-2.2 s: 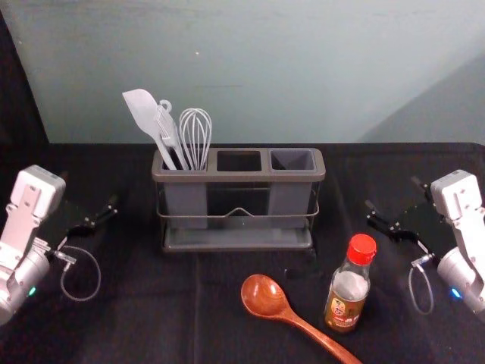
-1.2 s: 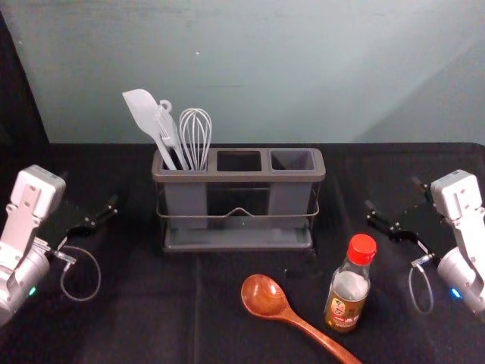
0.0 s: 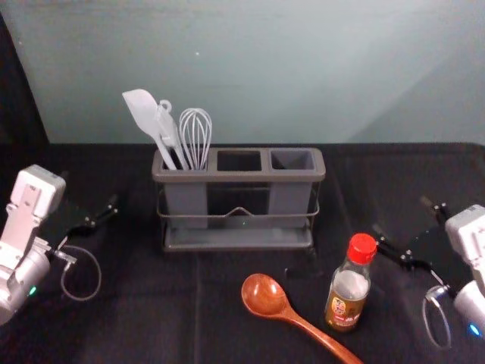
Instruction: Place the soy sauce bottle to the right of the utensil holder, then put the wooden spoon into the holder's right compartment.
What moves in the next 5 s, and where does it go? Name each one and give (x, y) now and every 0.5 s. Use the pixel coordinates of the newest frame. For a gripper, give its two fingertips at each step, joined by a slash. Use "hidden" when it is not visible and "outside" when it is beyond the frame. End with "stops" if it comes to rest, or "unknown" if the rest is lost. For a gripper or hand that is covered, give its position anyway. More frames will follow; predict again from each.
soy sauce bottle with red cap: (350, 285) (350, 285) (350, 285) (350, 285) (350, 285) (350, 285) (350, 285) (350, 285) (368, 264) (376, 230) (364, 207)
robot's right gripper: (376, 227)/(420, 201) (394, 257)/(441, 225) (379, 280)/(424, 245) (343, 266)/(385, 235) (328, 262)/(372, 230) (328, 261)/(372, 230) (328, 261)/(371, 232) (337, 254)/(362, 237) (360, 235)/(378, 224) (378, 193)/(395, 184) (361, 172)/(376, 163)

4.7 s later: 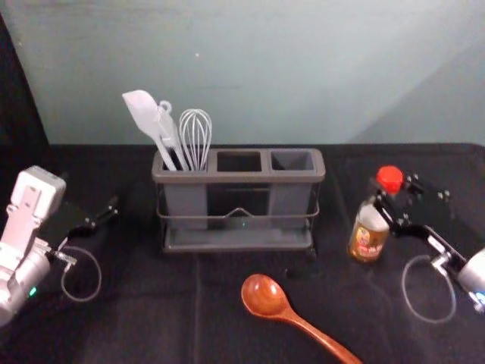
soy sauce bottle with red cap: (374, 216) (356, 202) (343, 195) (334, 194) (331, 195) (330, 195) (334, 196) stops
robot's right gripper: (372, 182)/(388, 173) (355, 167)/(370, 158) (338, 161)/(353, 153) (335, 161)/(350, 153) (332, 162)/(347, 154) (332, 159)/(354, 147) (330, 165)/(376, 139) (273, 264)/(314, 231) (262, 281)/(303, 249) (261, 283)/(302, 251) (259, 320)/(298, 286)

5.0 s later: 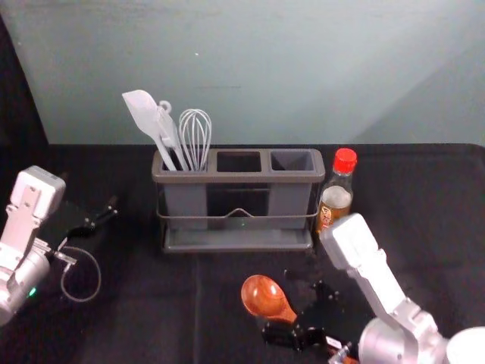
wooden spoon: (293, 317) (293, 317) (293, 317) (293, 317) (293, 317) (293, 312) (299, 298) (309, 265) (324, 228) (327, 234) (326, 234)
robot's right gripper: (259, 320)/(298, 286) (253, 313)/(289, 280) (243, 308)/(278, 275) (240, 310)/(273, 276) (238, 311)/(271, 277) (241, 303)/(268, 274) (247, 279)/(278, 247) (262, 244)/(298, 211) (289, 206)/(330, 171) (291, 211)/(332, 177) (291, 211)/(331, 177)

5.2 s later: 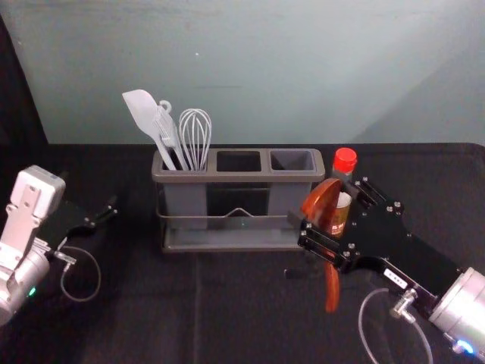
wooden spoon: (326, 234) (324, 196) (325, 127) (319, 86) (309, 74) (299, 77) (289, 115) (290, 137) (292, 152) (290, 160) (281, 160)
robot's right gripper: (290, 211)/(331, 177) (291, 171)/(331, 140) (296, 101)/(334, 72) (290, 56)/(328, 28) (280, 41)/(319, 15) (269, 43)/(308, 20) (261, 78)/(298, 58) (264, 99)/(300, 80) (268, 118)/(303, 101) (270, 125)/(305, 109) (268, 127)/(310, 109)

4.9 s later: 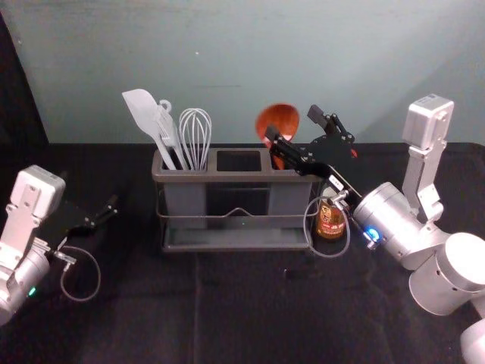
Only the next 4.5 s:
robot's right gripper: (268, 128)/(310, 109) (271, 121)/(313, 102) (277, 117)/(320, 99) (311, 102)/(356, 83) (372, 93)/(423, 77) (390, 115)/(442, 99) (380, 143)/(426, 126) (368, 159)/(411, 142) stops

